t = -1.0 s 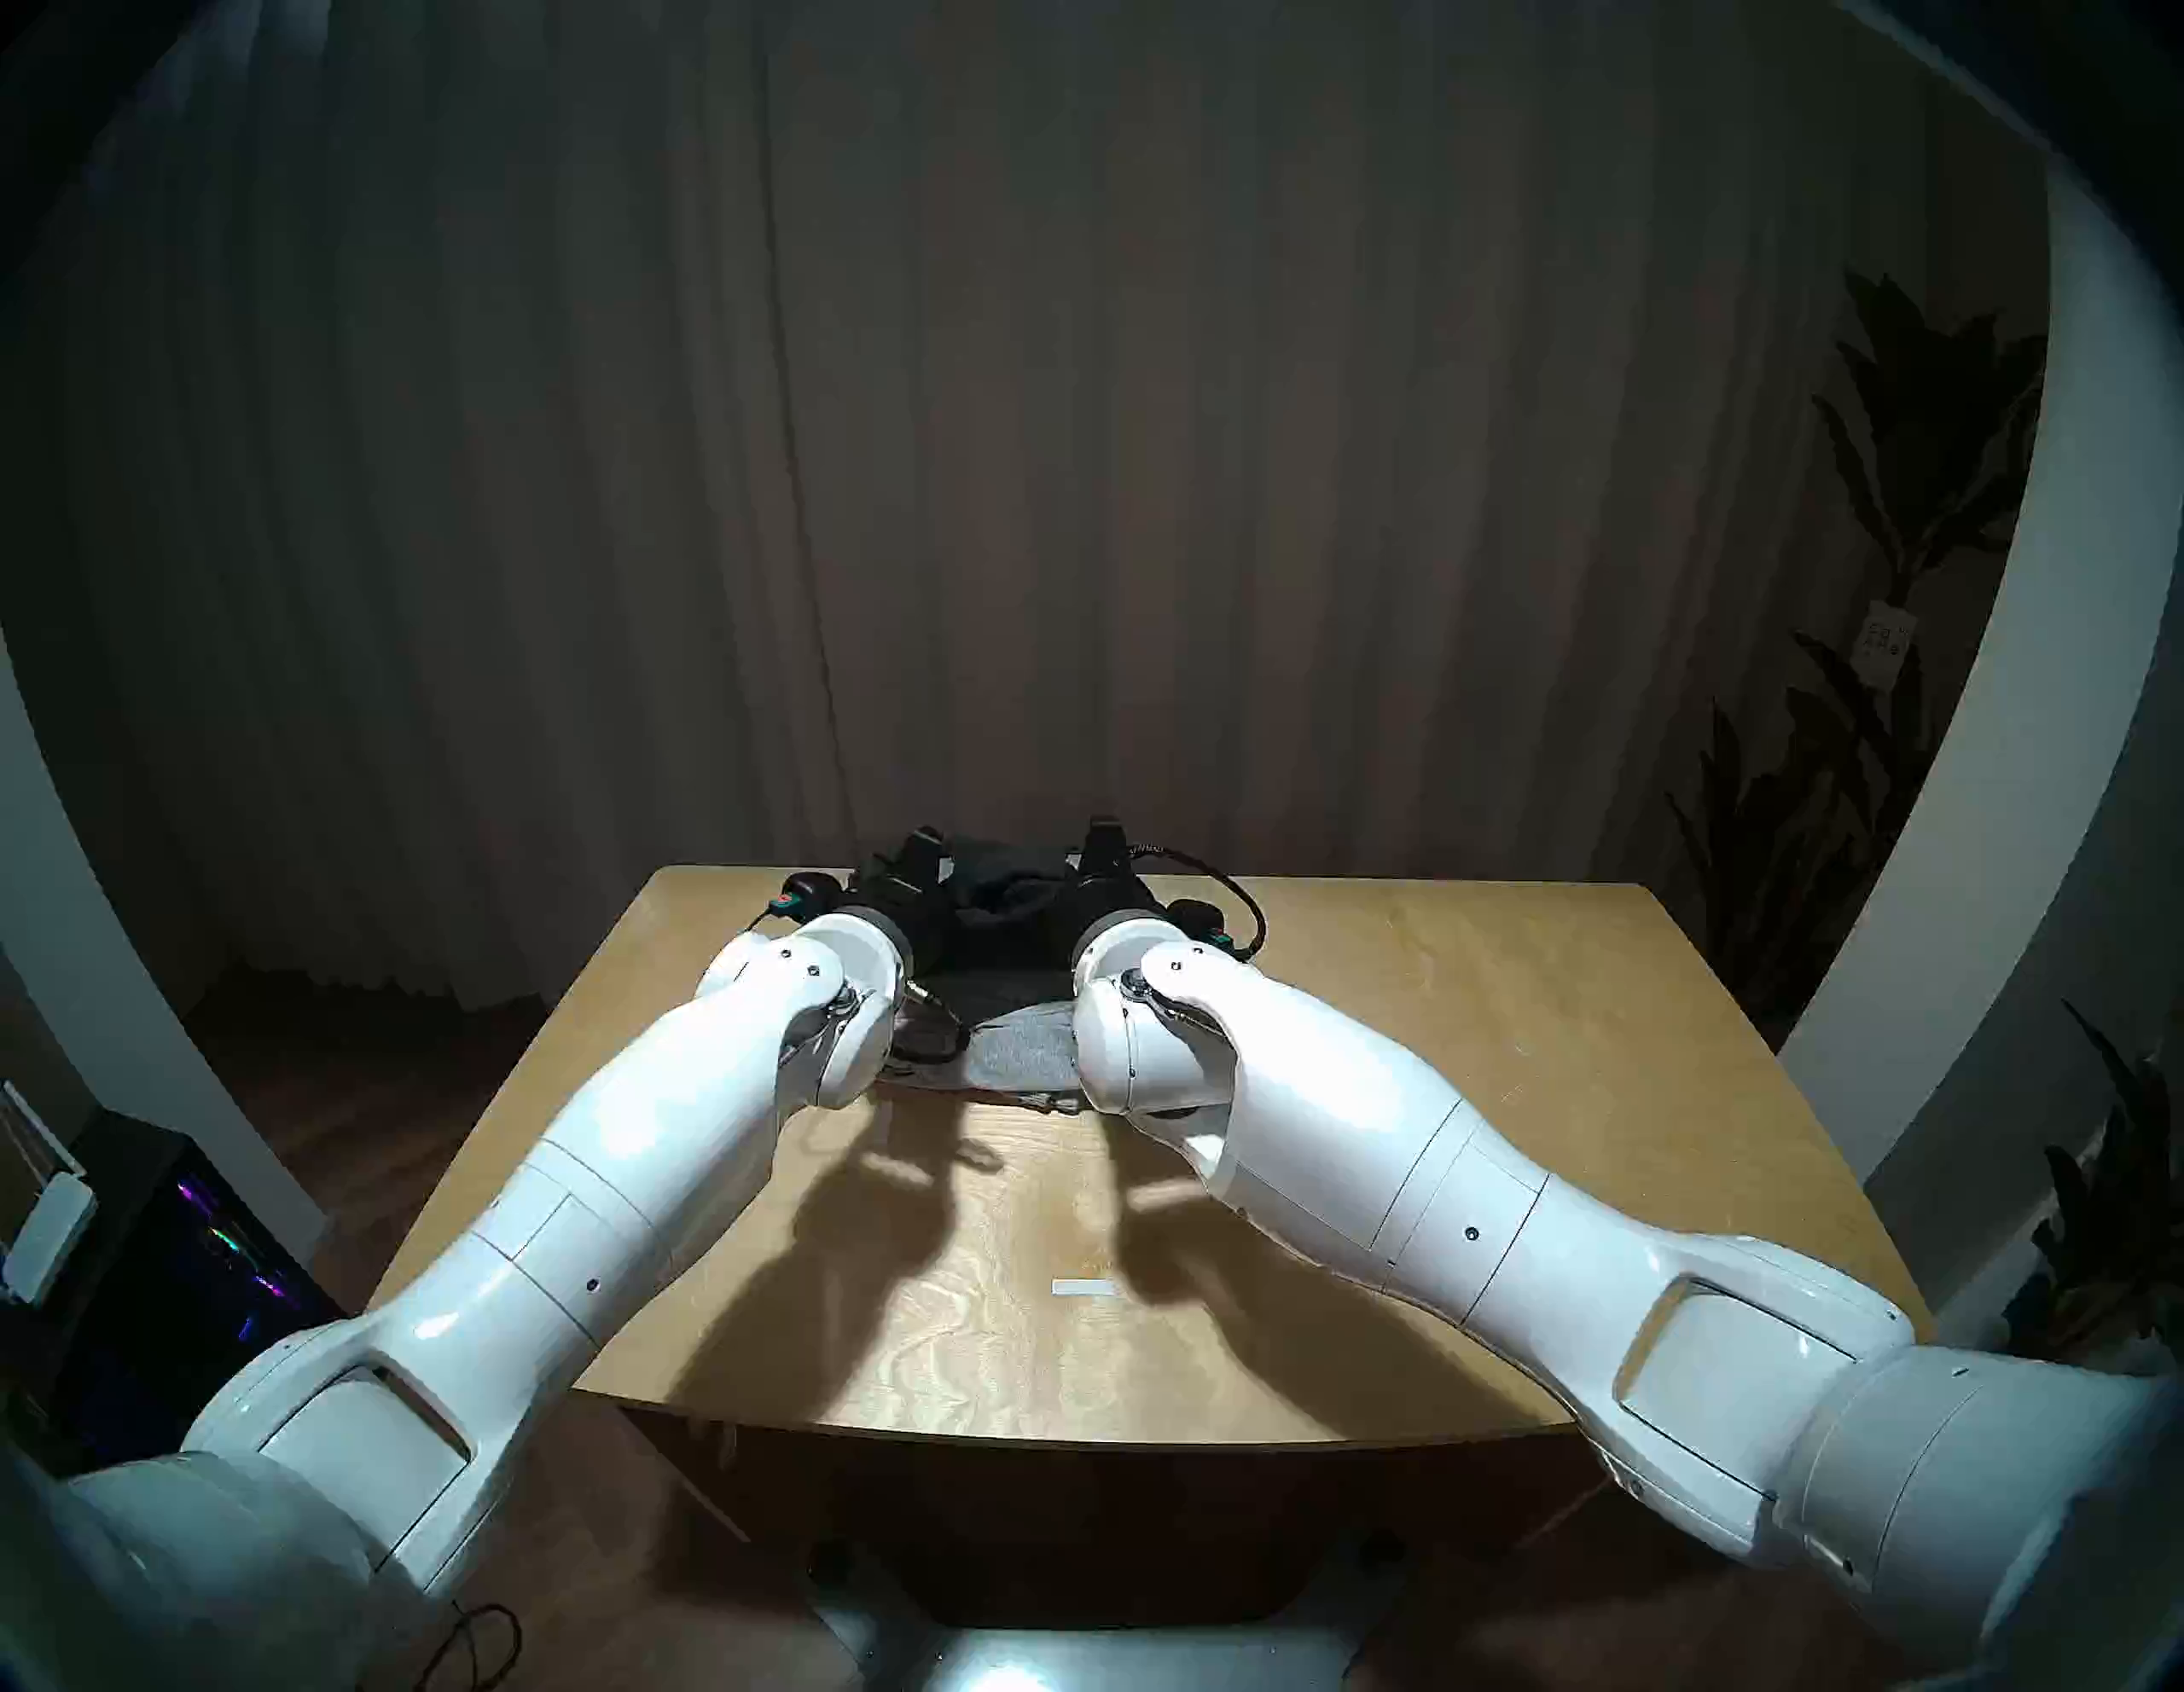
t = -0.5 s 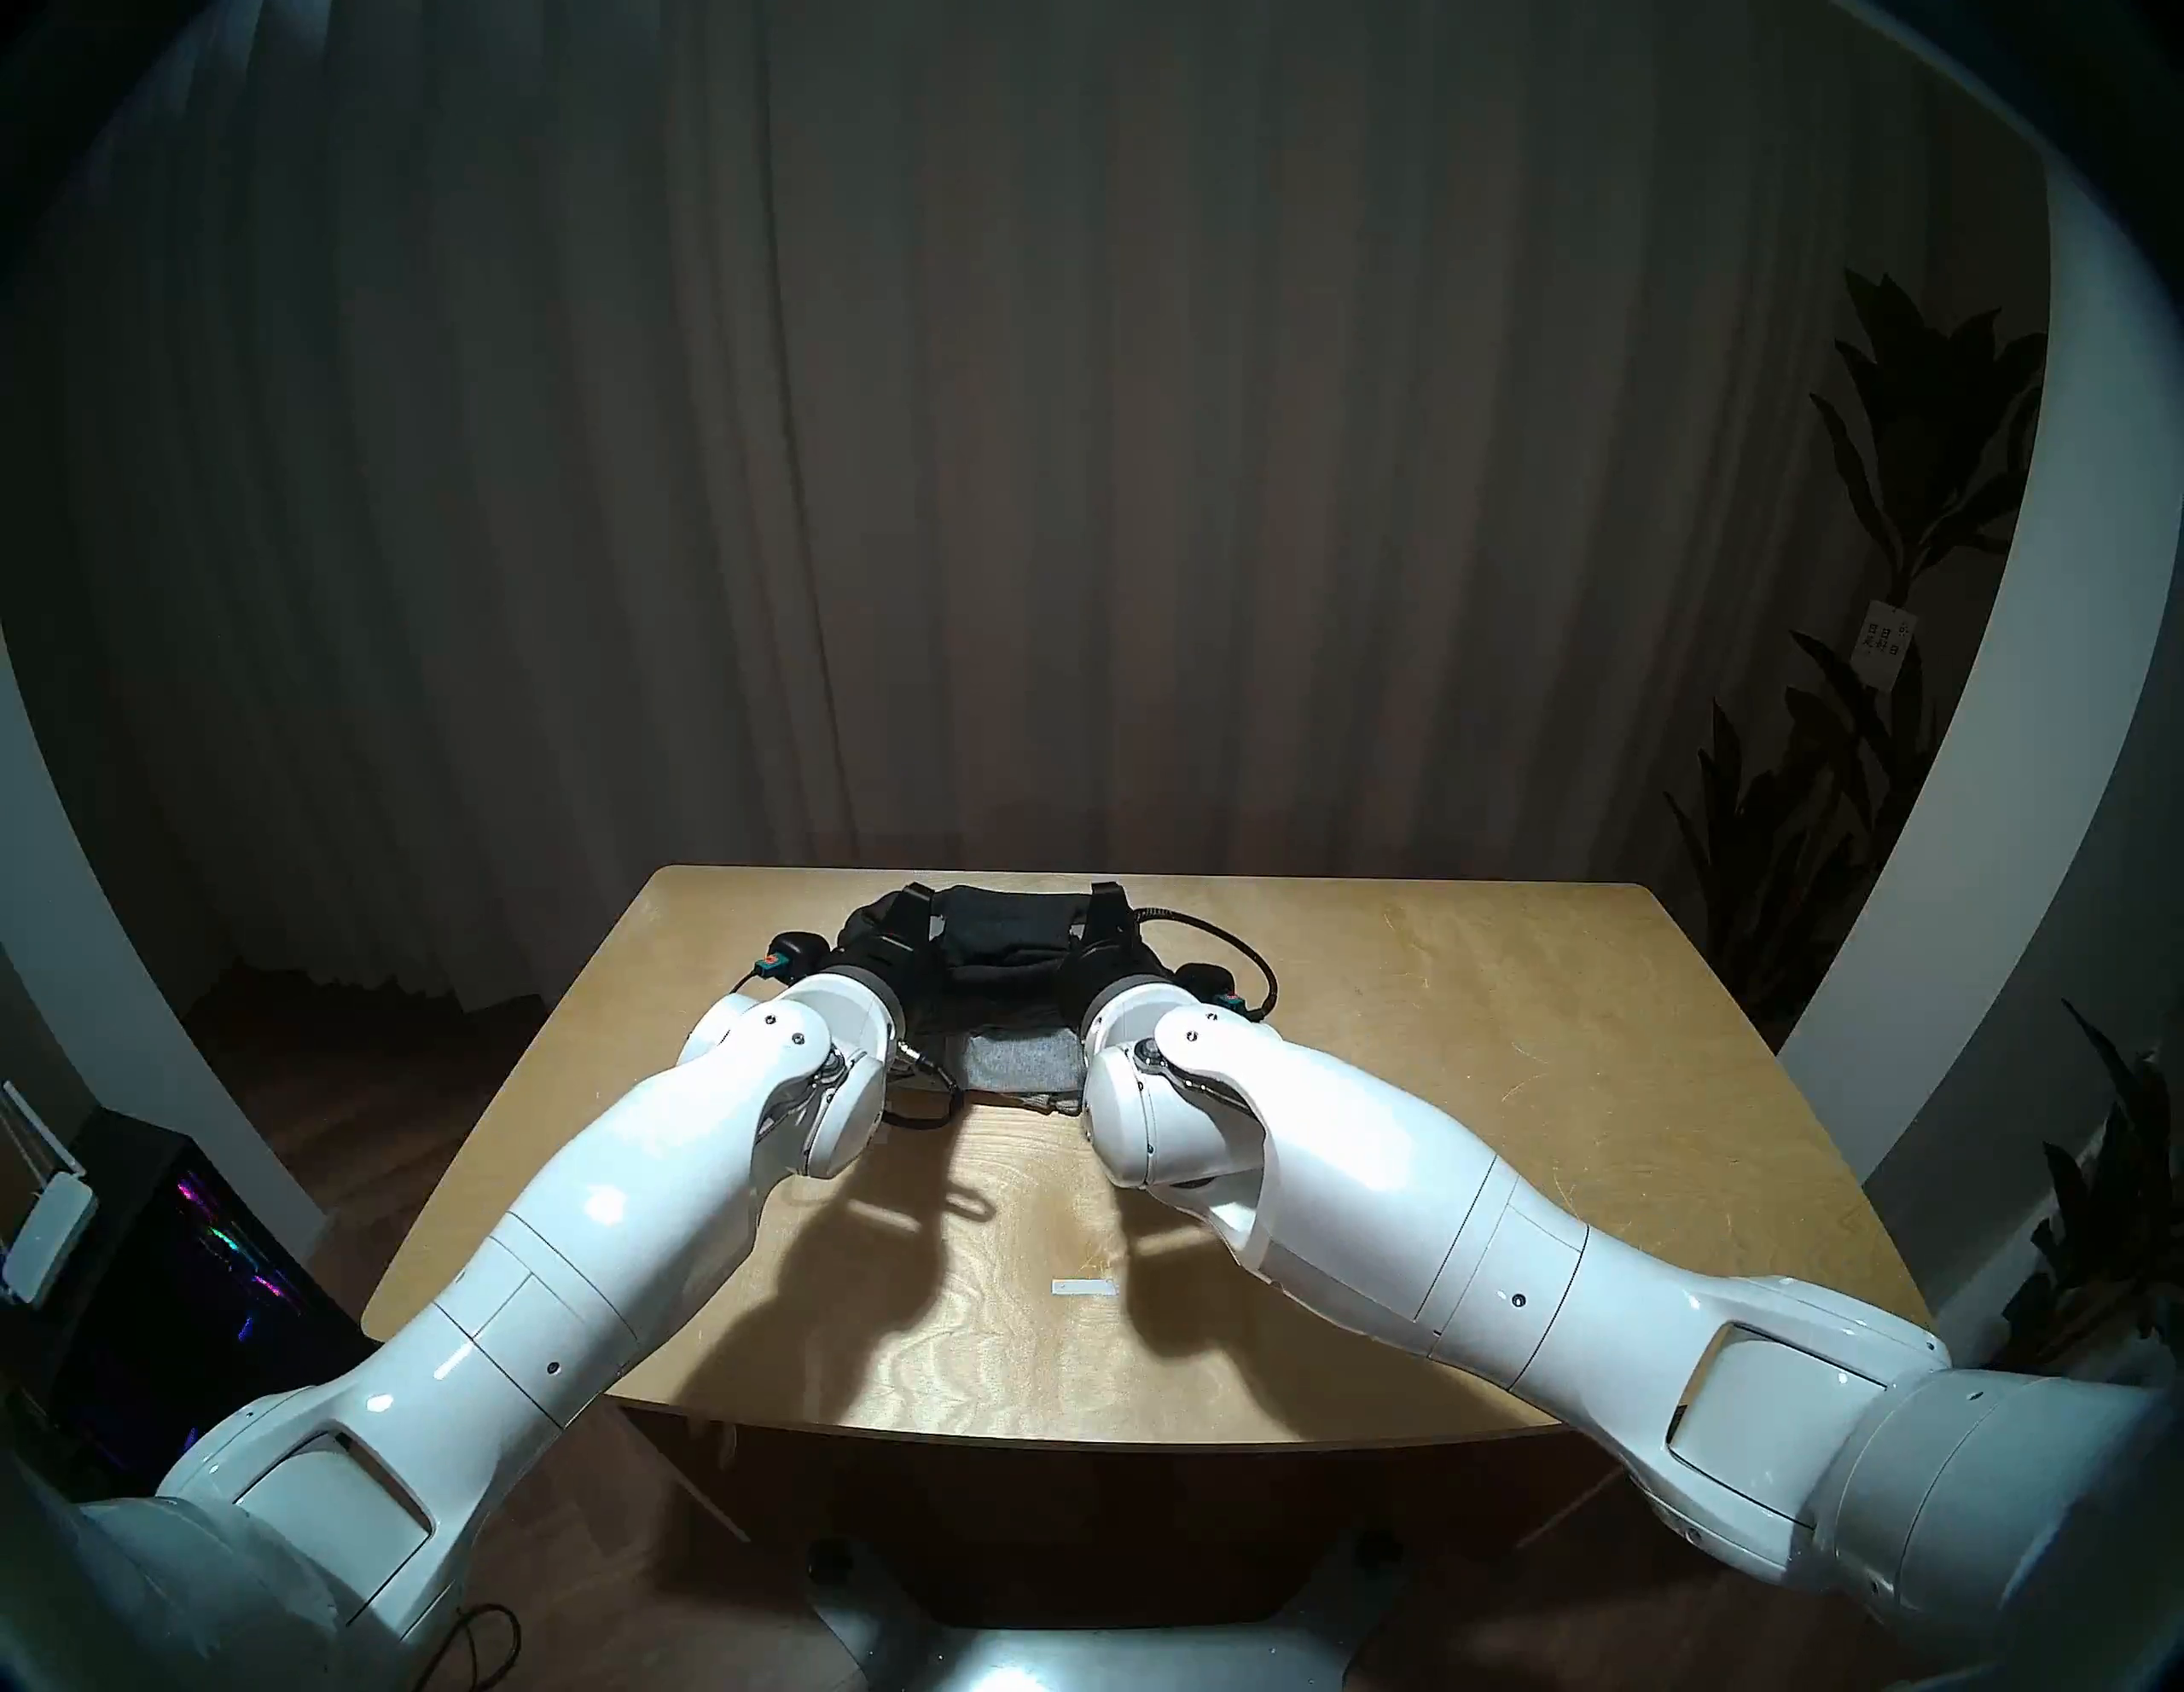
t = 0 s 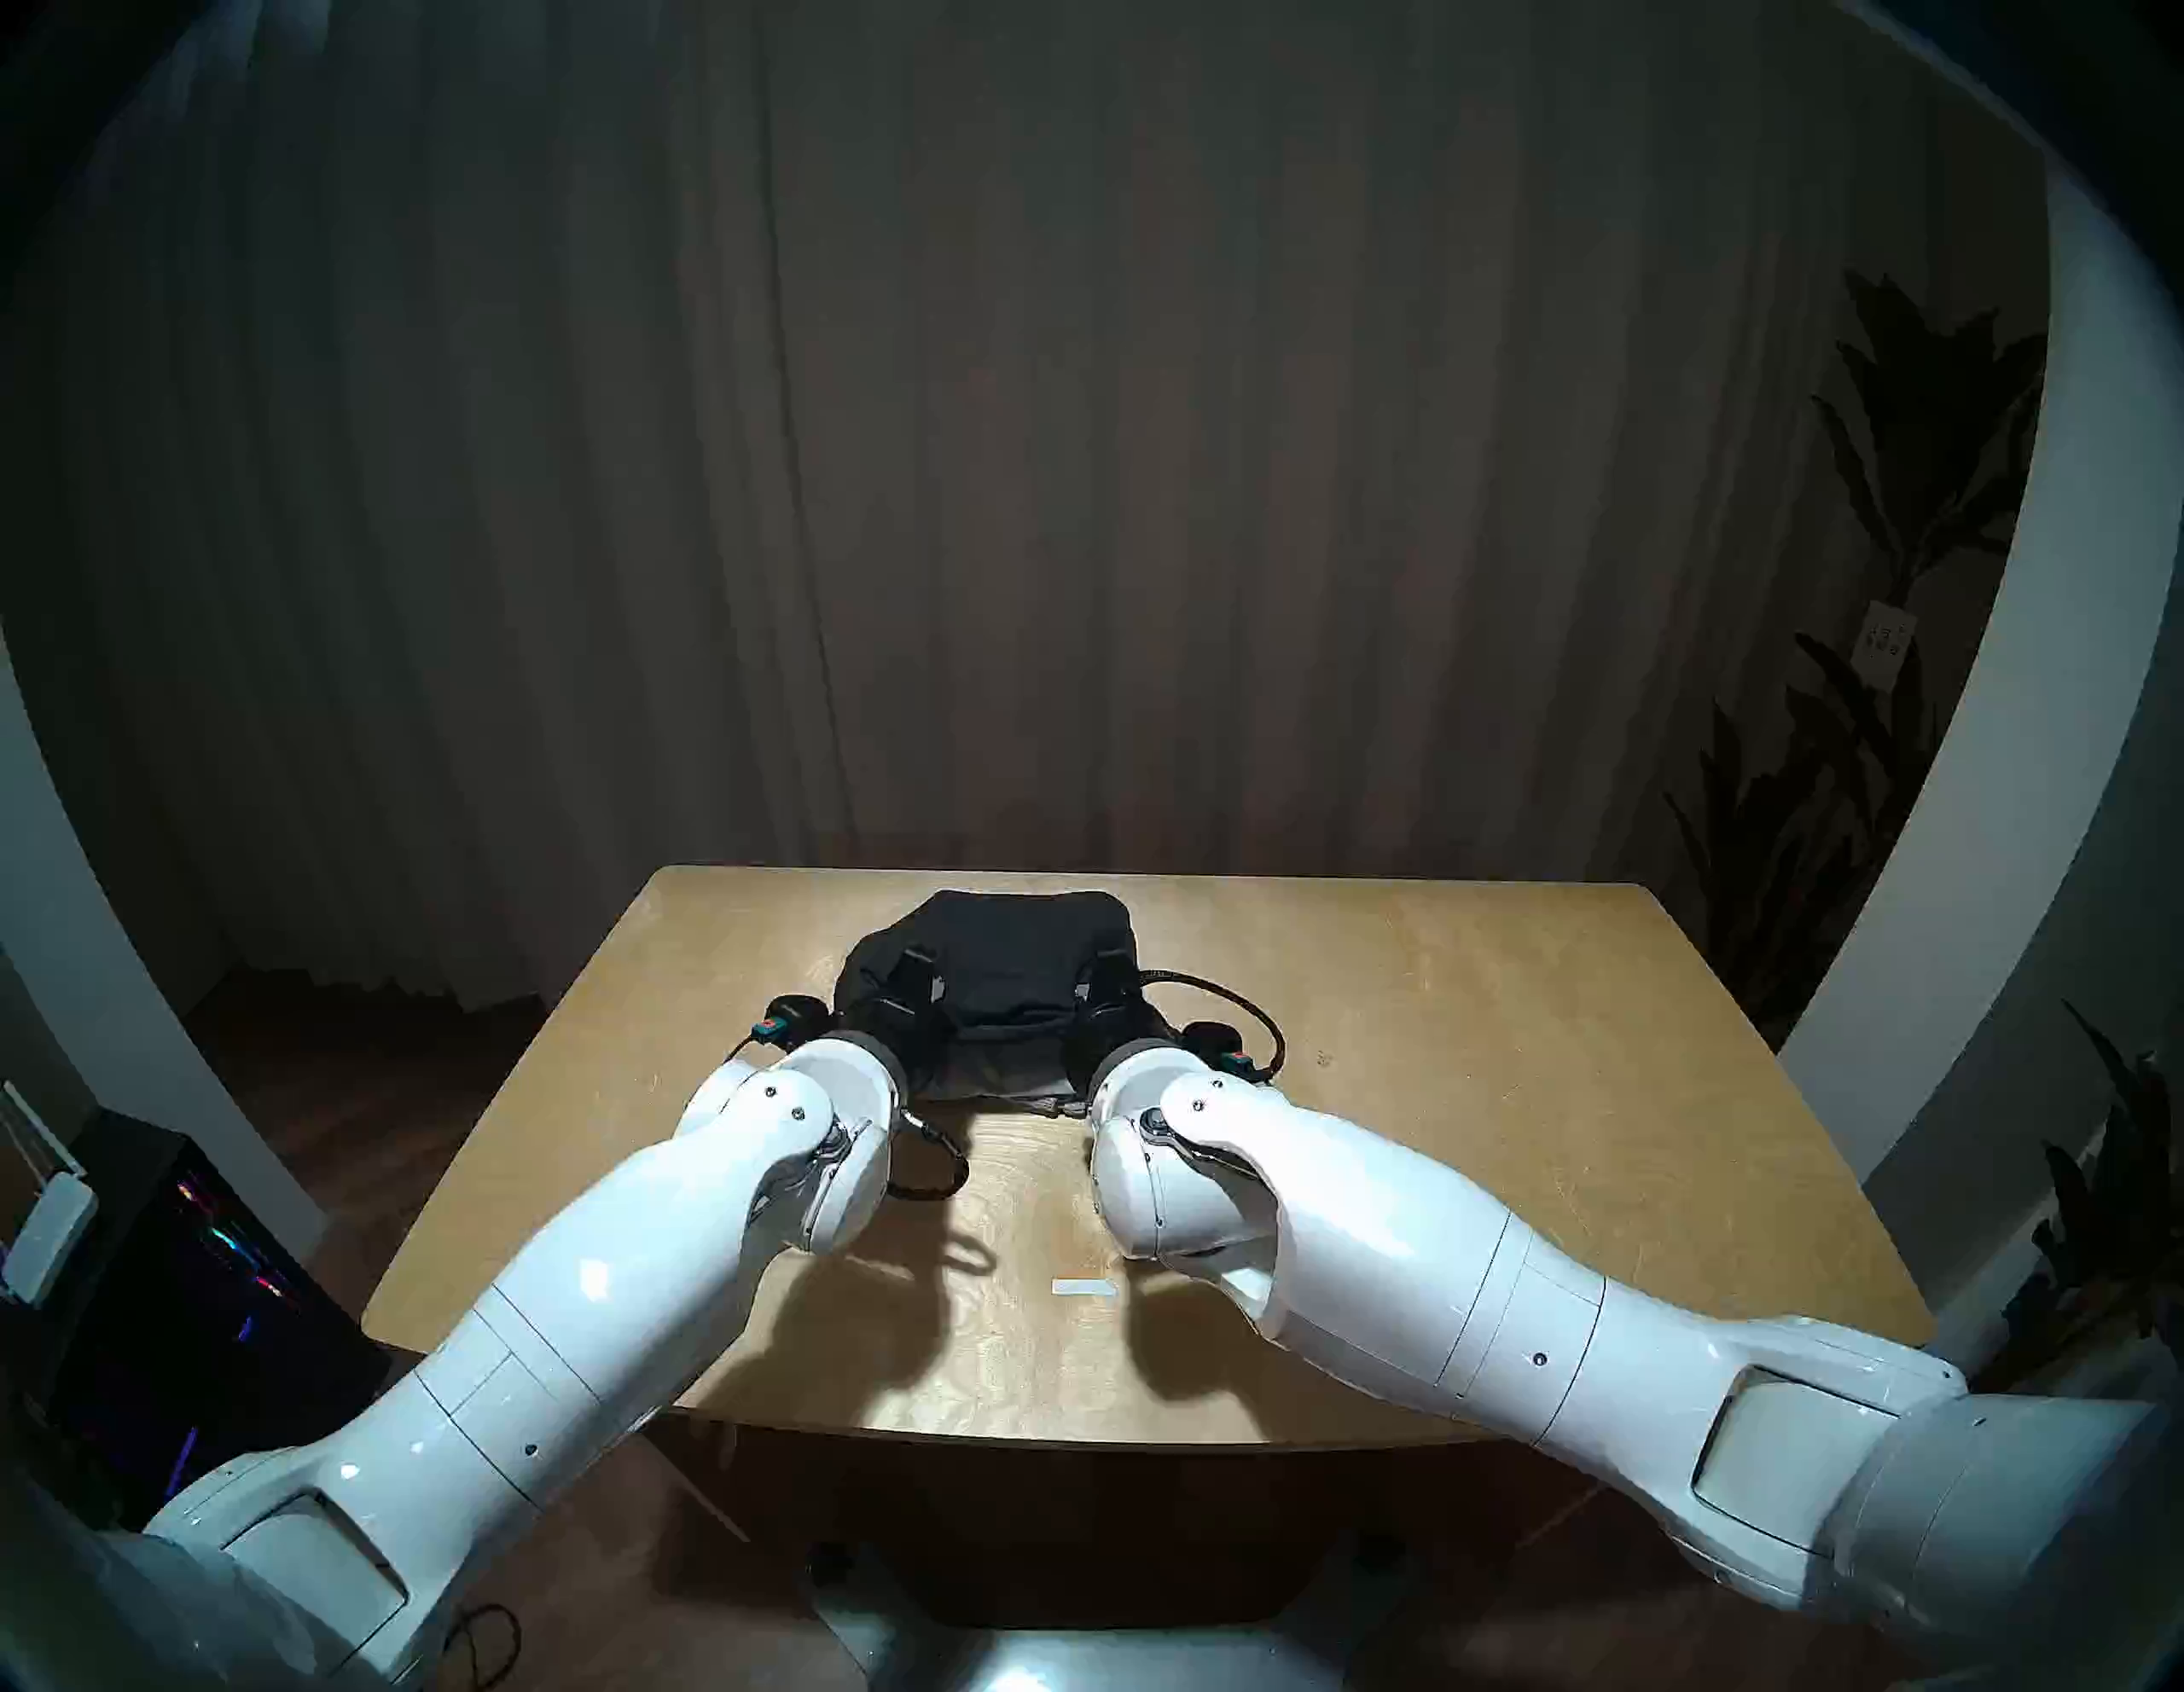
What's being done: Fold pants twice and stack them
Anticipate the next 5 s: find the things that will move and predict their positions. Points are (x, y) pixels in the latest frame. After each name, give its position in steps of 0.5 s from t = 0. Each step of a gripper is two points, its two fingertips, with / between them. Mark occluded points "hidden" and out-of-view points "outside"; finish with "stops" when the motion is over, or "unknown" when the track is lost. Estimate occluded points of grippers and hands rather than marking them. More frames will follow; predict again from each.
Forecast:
robot's left gripper: (937, 1001)/(939, 995) (932, 1056)/(941, 1033) (909, 1089)/(939, 1006) (854, 1097)/(881, 1009) (777, 1046)/(804, 957) (729, 967)/(766, 883) (746, 964)/(804, 898) (737, 940)/(818, 902) (733, 890)/(825, 883) (738, 853)/(832, 862) (751, 834)/(844, 833)
robot's right gripper: (1079, 997)/(1079, 992) (1086, 1008)/(1086, 1004) (1104, 1048)/(1101, 1009) (1112, 1130)/(1103, 1036) (1245, 996)/(1240, 905) (1376, 894)/(1338, 825) (1409, 853)/(1348, 812) (1421, 839)/(1352, 814) (1416, 841)/(1344, 826) (1438, 847)/(1362, 833) (1434, 828)/(1359, 815)

